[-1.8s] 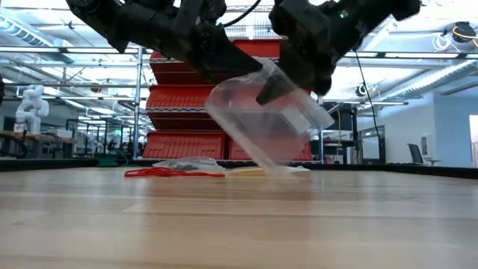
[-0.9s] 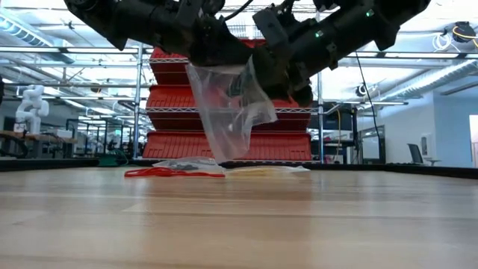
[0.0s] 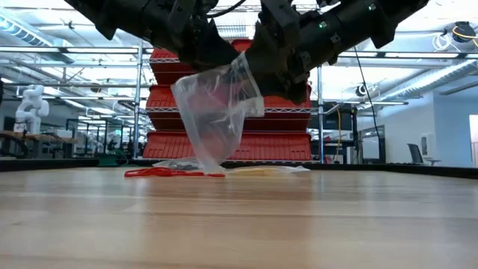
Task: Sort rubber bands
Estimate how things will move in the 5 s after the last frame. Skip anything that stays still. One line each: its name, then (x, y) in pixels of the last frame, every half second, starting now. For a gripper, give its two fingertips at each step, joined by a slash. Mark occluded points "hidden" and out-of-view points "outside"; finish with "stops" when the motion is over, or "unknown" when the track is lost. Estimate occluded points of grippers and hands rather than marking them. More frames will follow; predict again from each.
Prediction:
clear zip bag with white label: (218, 109) (235, 105) (249, 108) (240, 112) (231, 110) (233, 111) (244, 114) (248, 114) (228, 103) (215, 89) (213, 90)
red rubber band: (184, 173) (184, 173) (184, 173) (184, 173) (184, 173) (184, 173) (184, 173) (184, 173) (184, 173) (187, 173) (201, 174)
robot's left gripper: (251, 66)/(251, 66) (245, 68)/(245, 68) (238, 68)/(238, 68) (238, 68)/(238, 68) (238, 65)/(238, 65) (238, 66)/(238, 66) (236, 69)/(236, 69) (225, 73)/(225, 73) (200, 63)/(200, 63) (184, 56)/(184, 56) (183, 58)/(183, 58)
robot's right gripper: (225, 81)/(236, 98) (238, 60)/(245, 78) (245, 62)/(252, 79) (247, 69)/(254, 85) (242, 69)/(255, 94) (243, 67)/(255, 93) (269, 22)/(274, 54) (294, 42)/(298, 68) (249, 86)/(255, 105) (213, 158)/(228, 158) (207, 182)/(213, 181)

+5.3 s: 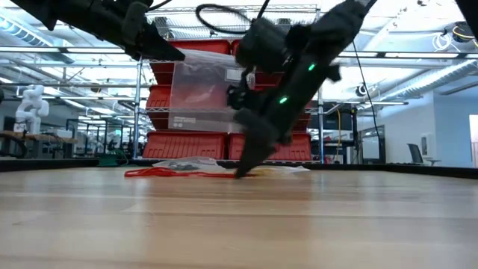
red rubber band: (210, 174) (261, 177) (312, 180) (342, 183) (321, 182) (289, 180) (276, 181) (266, 182) (259, 177) (252, 170) (246, 165)
robot's right gripper: (233, 176)/(233, 176) (319, 168)/(319, 168) (376, 184)/(375, 184) (387, 186)/(381, 180) (348, 176)/(348, 176) (292, 170)/(292, 170) (296, 171)/(297, 173) (268, 166)/(289, 176) (252, 185)/(276, 190) (260, 183)/(262, 183) (242, 126)/(242, 126)

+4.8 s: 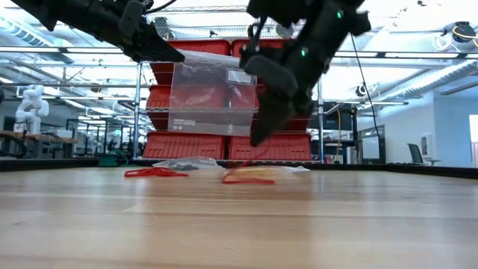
red rubber band: (248, 167) (244, 162) (243, 179) (243, 179) (243, 177) (230, 155) (217, 134) (212, 69) (218, 46) (220, 69) (217, 92)
robot's right gripper: (254, 149)/(254, 149) (244, 129)/(244, 129) (249, 166)/(249, 164) (252, 177)/(245, 167) (240, 192)/(236, 185) (244, 204)/(242, 202) (227, 170)/(227, 170) (199, 73)/(199, 73) (212, 32)/(212, 32) (217, 68)/(217, 68) (207, 66)/(207, 65)

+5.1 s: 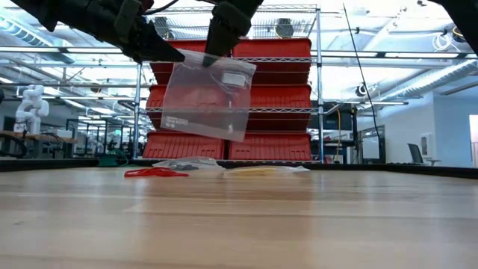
red rubber band: (216, 97) (217, 118) stops
red rubber band: (157, 172) (157, 172) (157, 172) (157, 172) (157, 172) (156, 173) (156, 173) (166, 173) (166, 173) (165, 173) (172, 166)
robot's right gripper: (205, 65)/(206, 64) (247, 13)/(246, 20) (272, 62)/(270, 71) (203, 128)/(207, 132) (152, 162)/(161, 160) (167, 171)/(172, 168) (164, 137)/(164, 137) (197, 101)/(197, 101) (178, 127)/(183, 128) (176, 179)/(185, 177) (184, 177)/(185, 177)

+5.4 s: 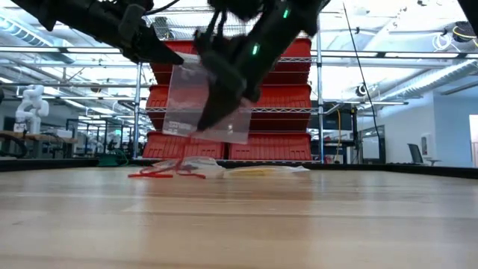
red rubber band: (177, 161) (223, 148) (270, 136) (270, 163) (272, 178) (272, 181) (272, 181) (271, 175) (269, 166) (268, 160) (271, 171)
robot's right gripper: (200, 132)/(200, 132) (220, 55)/(220, 55) (275, 77)/(275, 77) (282, 132)/(282, 132) (281, 177)/(281, 177) (267, 158)/(273, 162) (256, 179)/(274, 179) (290, 194)/(298, 191) (303, 178)/(304, 178) (251, 121)/(251, 121) (273, 151)/(273, 151)

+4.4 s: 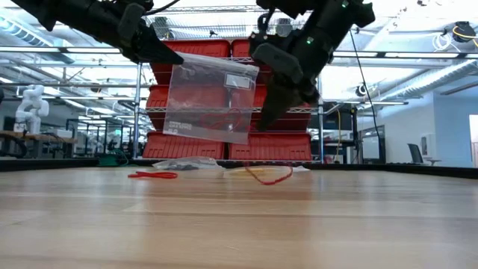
clear zip bag with white label: (211, 98) (211, 98) (211, 98) (211, 98) (211, 98) (211, 98) (211, 98) (210, 98) (206, 100) (196, 103) (194, 102)
red rubber band: (218, 120) (218, 120) (218, 120) (218, 120) (218, 120) (218, 120) (218, 120) (217, 120) (210, 123) (196, 125) (194, 123)
red rubber band: (267, 158) (270, 169) (273, 179) (274, 181) (275, 181) (276, 180) (271, 140) (238, 56) (223, 63) (209, 76) (204, 97)
robot's right gripper: (261, 129)/(261, 129) (269, 137)/(269, 137) (274, 175)/(277, 176) (268, 172)/(282, 177) (266, 193)/(282, 191) (271, 199)/(274, 198) (260, 140)/(260, 140) (226, 38)/(226, 38) (202, 46)/(202, 46) (210, 68)/(210, 68) (208, 81)/(210, 82)

